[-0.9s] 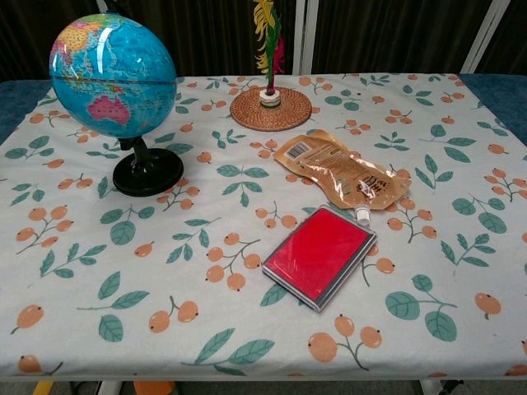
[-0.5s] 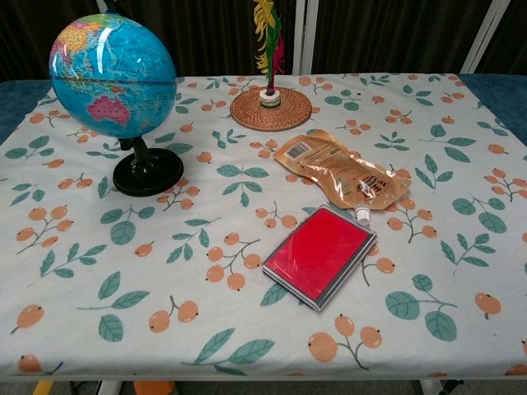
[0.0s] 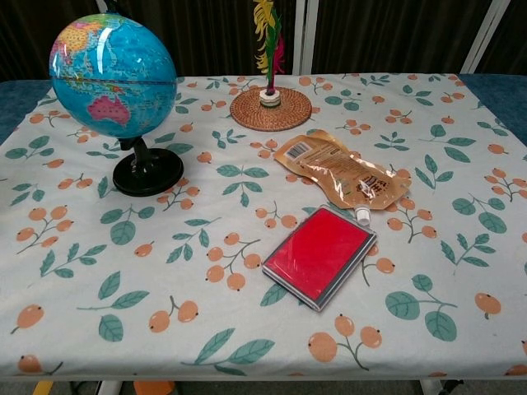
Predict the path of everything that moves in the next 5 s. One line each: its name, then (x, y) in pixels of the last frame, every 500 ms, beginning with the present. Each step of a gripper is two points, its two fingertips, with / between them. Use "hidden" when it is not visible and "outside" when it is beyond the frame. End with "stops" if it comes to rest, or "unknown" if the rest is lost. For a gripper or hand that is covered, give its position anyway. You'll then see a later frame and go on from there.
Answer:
black gripper: outside (7, 83)/(5, 81) (82, 69)/(80, 65) (118, 77)/(115, 74) (110, 77)/(108, 73) (75, 80)/(72, 77) (28, 61)/(26, 57) (92, 58)/(91, 55) (130, 67)/(129, 64) (110, 65)/(108, 62) (54, 72)/(51, 69)

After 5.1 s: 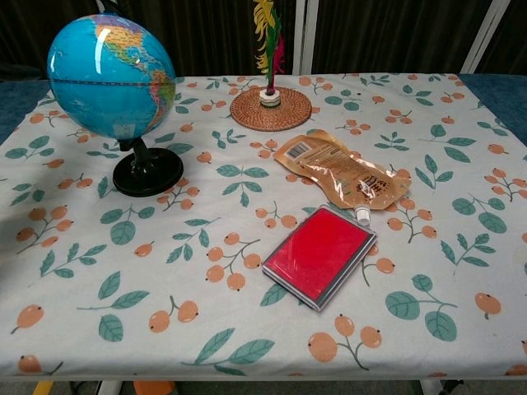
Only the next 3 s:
black gripper: (41, 74)/(39, 71) (19, 48)/(17, 44) (110, 73)/(108, 70) (113, 73)/(111, 70) (63, 82)/(60, 79) outside outside

